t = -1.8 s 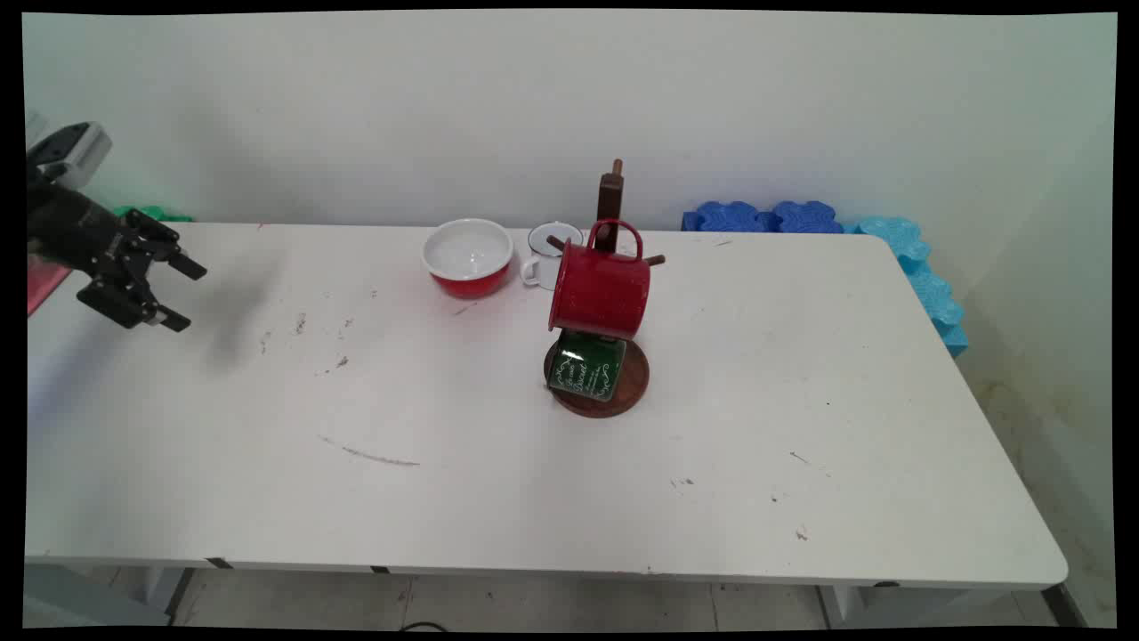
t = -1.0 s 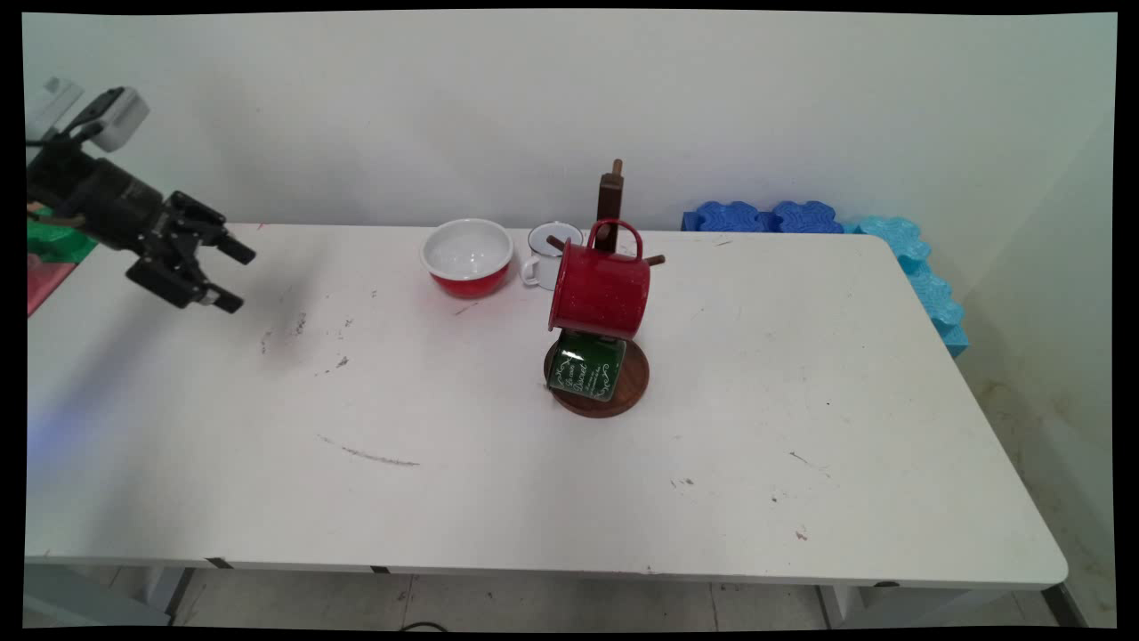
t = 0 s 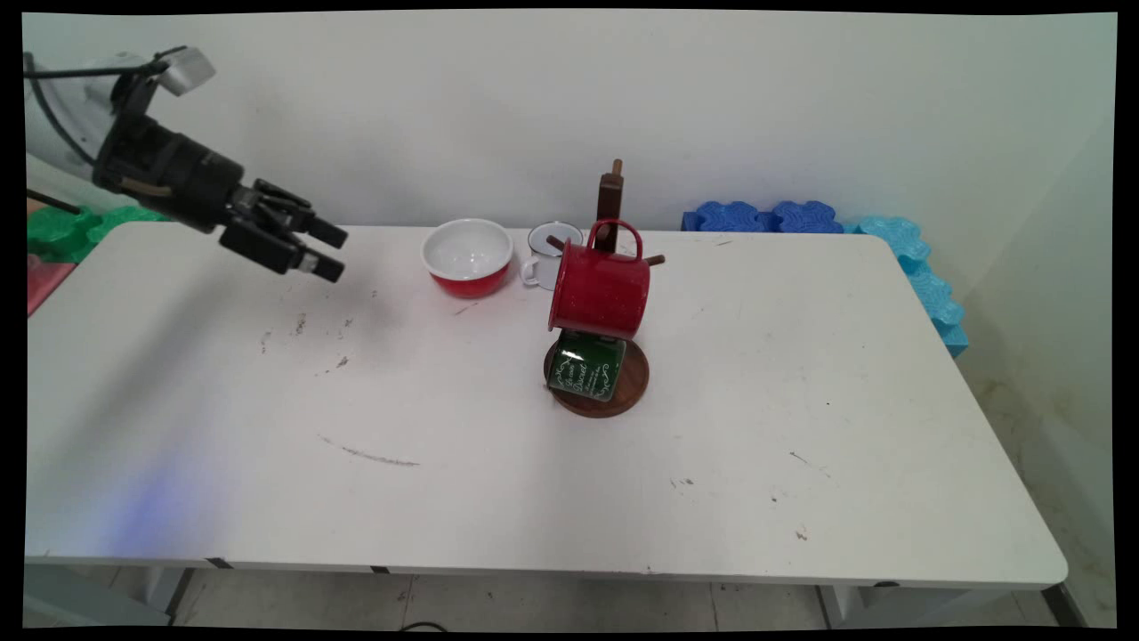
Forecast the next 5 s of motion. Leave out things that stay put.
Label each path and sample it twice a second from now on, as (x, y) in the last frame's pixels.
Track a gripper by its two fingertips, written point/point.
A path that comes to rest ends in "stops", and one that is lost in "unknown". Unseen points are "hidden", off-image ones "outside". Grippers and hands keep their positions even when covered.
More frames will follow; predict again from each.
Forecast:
black robot gripper: (340, 274)/(344, 240) (395, 256)/(394, 230) (445, 253)/(440, 231) (497, 261)/(488, 241) (537, 272)/(525, 253) (568, 283)/(553, 264) (584, 289)/(570, 272) (590, 287)/(581, 278) (591, 285)/(586, 281) stops

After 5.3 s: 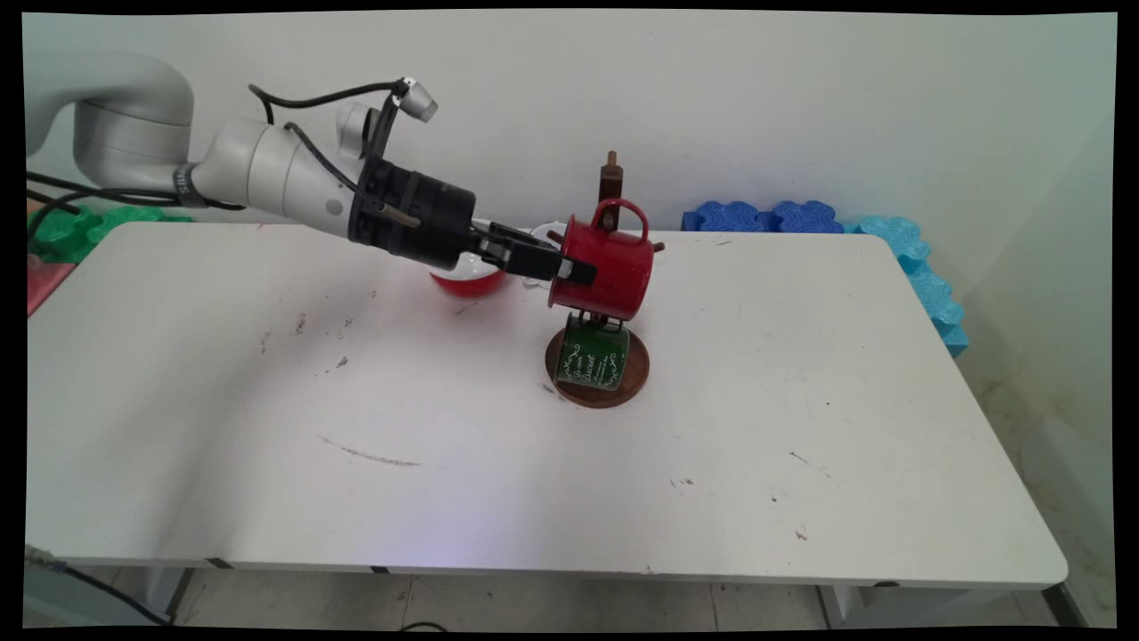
red mug: (603, 265) (598, 268) (593, 270) (558, 281) (518, 292) (464, 299) (424, 304) (417, 306) (424, 306) stops
black robot gripper: (594, 274)/(589, 271) (589, 278)/(584, 274) (584, 283)/(579, 277) (545, 294)/(542, 288) (501, 306)/(499, 300) (445, 313)/(444, 306) (404, 320)/(405, 313) (399, 327)/(401, 319) (408, 329)/(411, 320) stops

